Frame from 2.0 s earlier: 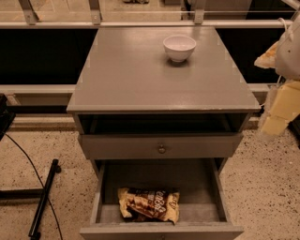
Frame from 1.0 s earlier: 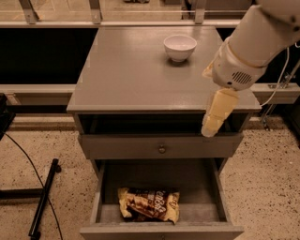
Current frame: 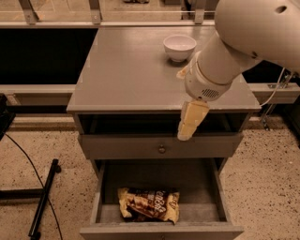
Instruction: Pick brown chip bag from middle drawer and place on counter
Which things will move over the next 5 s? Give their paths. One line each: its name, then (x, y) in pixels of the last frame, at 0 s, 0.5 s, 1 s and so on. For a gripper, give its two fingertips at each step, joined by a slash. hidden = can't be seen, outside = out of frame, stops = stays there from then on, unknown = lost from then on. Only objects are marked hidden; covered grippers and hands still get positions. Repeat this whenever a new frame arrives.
yellow-fingered robot gripper: (178, 75)/(182, 138) (172, 75)/(175, 146) (164, 82)/(166, 157) (153, 92)/(156, 168) (143, 109)/(146, 177) (137, 126)/(140, 186) (137, 134)/(140, 189) (142, 148)/(145, 202) (146, 164)/(149, 212) (150, 174)/(152, 217) (153, 176)/(155, 217)

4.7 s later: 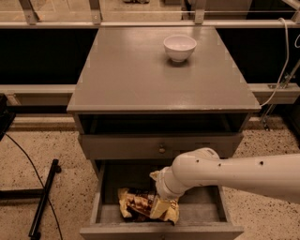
yellow-fingered robot gripper: (150, 175)/(153, 217) (155, 176)/(156, 217) (157, 181)/(158, 220) (159, 185)/(159, 222) (162, 184)/(161, 220) (162, 189)/(162, 212) (162, 192)/(162, 212) (158, 194)/(161, 215) (157, 197)/(161, 216) (160, 201)/(161, 213) (162, 204)/(161, 210)

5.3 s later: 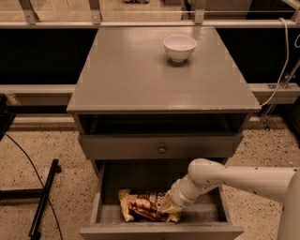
brown chip bag: (150, 206) (146, 206) (142, 205) (138, 200) (137, 187) (136, 168) (134, 140) (145, 106) (152, 83) (157, 66) (157, 61)
yellow-fingered robot gripper: (162, 204)/(161, 210) (157, 201)/(157, 205) (150, 193)/(151, 196) (146, 184)/(148, 187) (145, 167)/(147, 170) (147, 144)/(149, 148) (152, 114)/(154, 118) (164, 76)/(166, 81) (172, 51)/(175, 56) (180, 32)/(181, 37) (179, 29)/(181, 33)

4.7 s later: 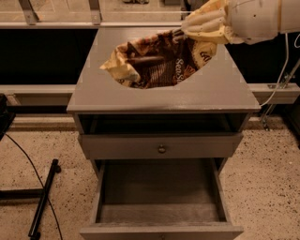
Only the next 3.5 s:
brown chip bag: (158, 60) (156, 61) (154, 62) (153, 64) (155, 66) (158, 71) (159, 85) (159, 94)
yellow-fingered robot gripper: (182, 26)/(184, 31) (178, 30)/(180, 34) (174, 34)/(176, 38) (171, 38)/(173, 42) (173, 40)/(174, 45) (176, 36)/(176, 52) (181, 19)/(175, 68) (185, 7)/(175, 80)

